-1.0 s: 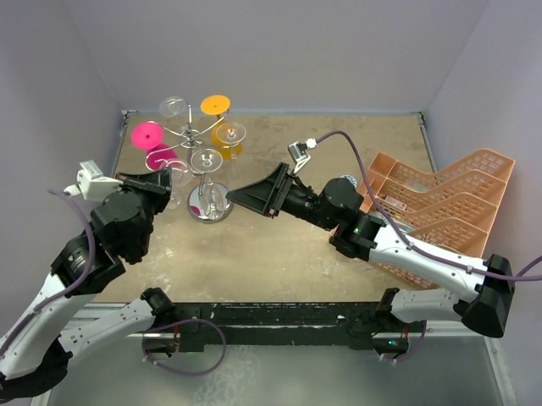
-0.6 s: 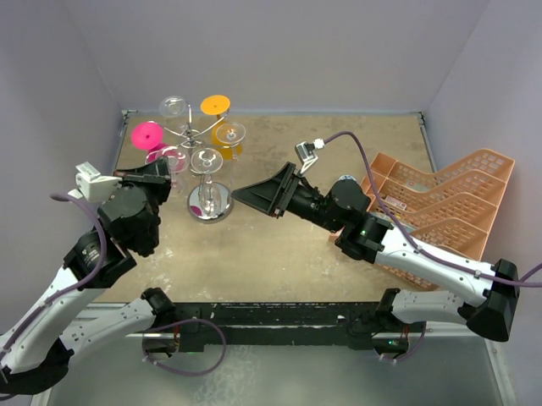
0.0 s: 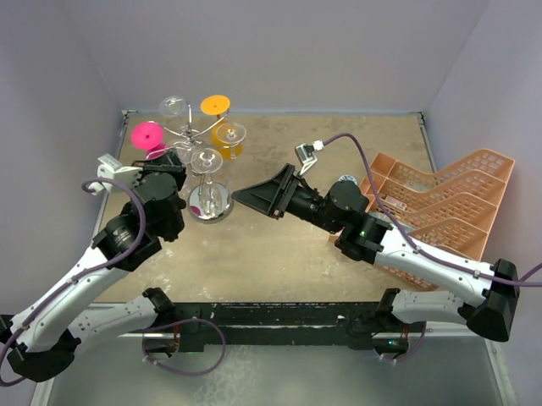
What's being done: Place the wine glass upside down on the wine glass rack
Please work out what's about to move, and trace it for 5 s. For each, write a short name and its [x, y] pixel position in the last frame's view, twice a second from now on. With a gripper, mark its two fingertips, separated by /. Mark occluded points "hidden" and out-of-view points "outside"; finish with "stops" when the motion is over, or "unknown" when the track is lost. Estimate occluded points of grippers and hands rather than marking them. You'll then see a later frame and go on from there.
clear wine glass: [177, 170] [170, 165] [166, 165] [158, 171] [161, 174] [165, 176] stops
robot's left gripper: [171, 150]/[171, 149] [159, 143]/[159, 142] [151, 141]/[151, 141] [138, 148]/[138, 147] [142, 153]/[142, 152] [154, 153]/[154, 152] [153, 158]/[154, 156] [152, 163]/[157, 154] [150, 167]/[160, 153] [134, 188]/[150, 175] [73, 219]/[89, 206]
robot's right gripper: [233, 193]/[237, 196] [233, 193]/[237, 196] [235, 193]/[238, 195] [234, 193]/[238, 195] [233, 193]/[237, 196] [233, 194]/[237, 197] [237, 194]/[240, 197] [241, 193]/[244, 197] [251, 188]/[254, 192] [286, 189]/[297, 195] [352, 175]/[370, 181]

